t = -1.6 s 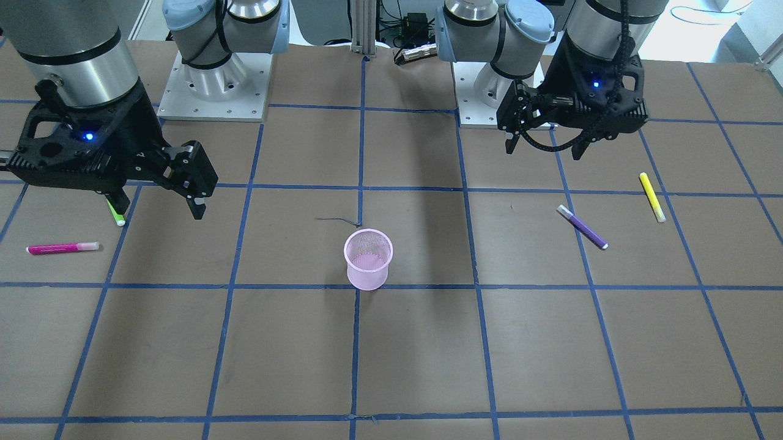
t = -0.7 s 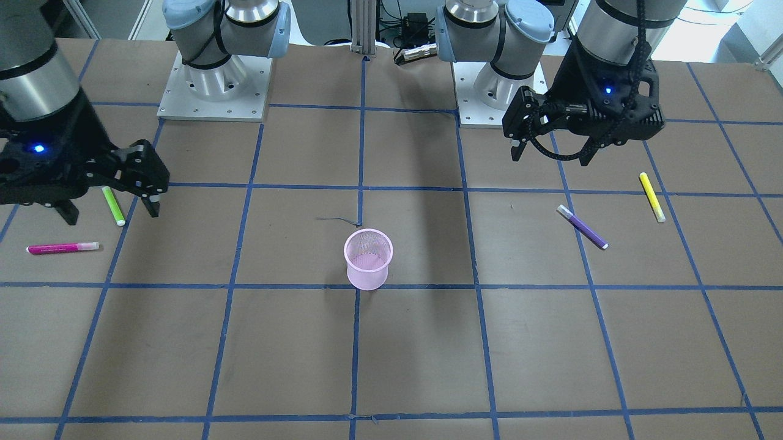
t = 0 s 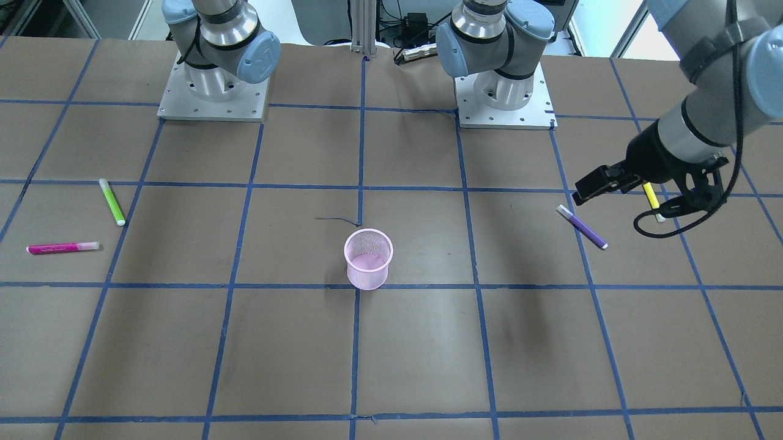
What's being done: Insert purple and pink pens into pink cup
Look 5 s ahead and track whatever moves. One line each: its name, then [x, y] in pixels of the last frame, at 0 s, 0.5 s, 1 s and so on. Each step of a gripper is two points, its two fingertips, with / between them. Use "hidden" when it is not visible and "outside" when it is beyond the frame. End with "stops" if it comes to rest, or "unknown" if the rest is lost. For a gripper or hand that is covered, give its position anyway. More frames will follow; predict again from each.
pink pen: [64, 248] [64, 248] [64, 248] [63, 249] [62, 250] [61, 252] [53, 252] [44, 253] [35, 253] [128, 252] [244, 250]
purple pen: [582, 227] [582, 227] [582, 227] [582, 227] [582, 227] [582, 227] [586, 228] [591, 229] [596, 230] stops
robot's left gripper: [617, 190]/[576, 200] [619, 225]/[590, 244] [611, 232]/[585, 252] [612, 232]/[589, 252] [602, 234]/[582, 252] [601, 235]/[586, 248] [597, 239]/[588, 246] [596, 240]/[592, 244] [610, 243]/[605, 247] [624, 247]/[619, 251] [622, 246]/[617, 249]
robot's right gripper: outside outside [18, 238]/outside [38, 233]/[19, 269] [44, 234]/[31, 266] [46, 240]/[38, 261] [40, 245]/[36, 254] [9, 234]/[3, 244] [20, 235]/[15, 242] [158, 242]/[158, 242] [282, 260]/[282, 260]

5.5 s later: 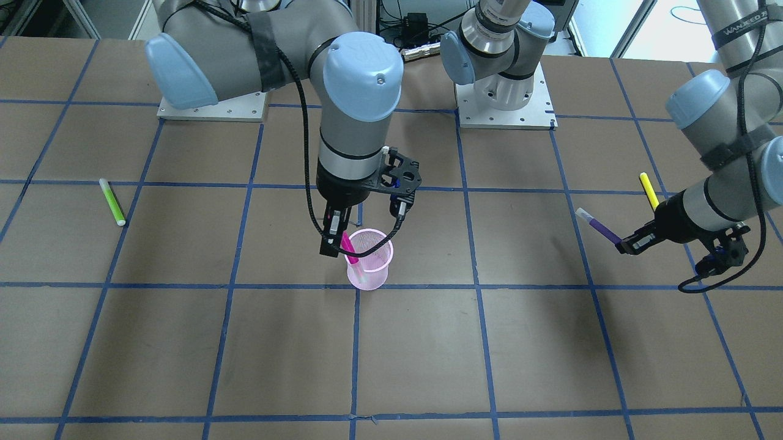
purple pen: [602, 230] [605, 230] [607, 231] [597, 234] [551, 243] [505, 253] [462, 260] [429, 259] [403, 256] [393, 250] [382, 250]
robot's left gripper: [623, 245]/[618, 249] [624, 246]/[618, 250] [628, 246]/[622, 250] [634, 246]/[628, 250] [642, 250]/[636, 254] [565, 275]/[556, 279] [474, 266]/[466, 270] [435, 261]/[428, 266] [420, 255]/[413, 260] [409, 250]/[402, 255] [405, 248]/[398, 253]
robot's right gripper: [338, 227]/[338, 227] [333, 211]/[333, 211] [332, 221]/[332, 221] [336, 223]/[338, 246] [288, 231]/[275, 285] [181, 206]/[124, 253] [175, 179]/[101, 207] [181, 177]/[108, 203] [186, 176]/[114, 201] stops

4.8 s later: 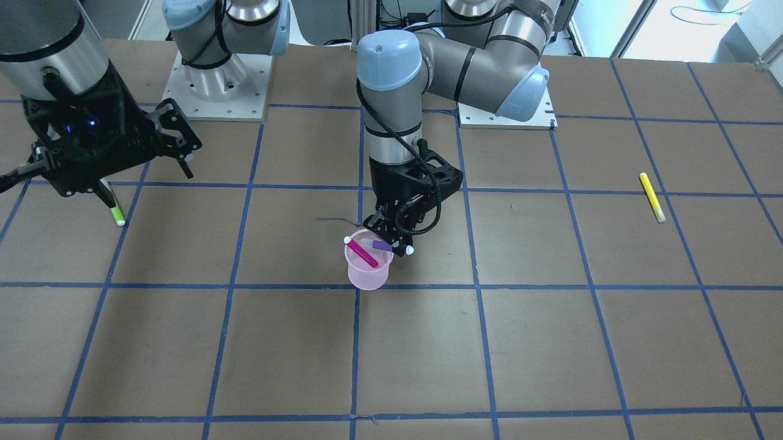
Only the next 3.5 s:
purple pen: [387, 247] [377, 254] [371, 259] stops
robot's left gripper: [405, 248]/[399, 253] [405, 249]/[398, 254] [411, 242]/[389, 258] [461, 223]/[418, 246] [563, 167]/[507, 177] [606, 149]/[545, 151] [607, 142]/[546, 142] [606, 148]/[546, 149]
robot's right gripper: [186, 175]/[115, 201] [186, 175]/[115, 201] [186, 175]/[115, 201] [186, 175]/[115, 201] [186, 176]/[115, 202] [185, 177]/[112, 200] [184, 180]/[109, 190] [186, 181]/[112, 186]

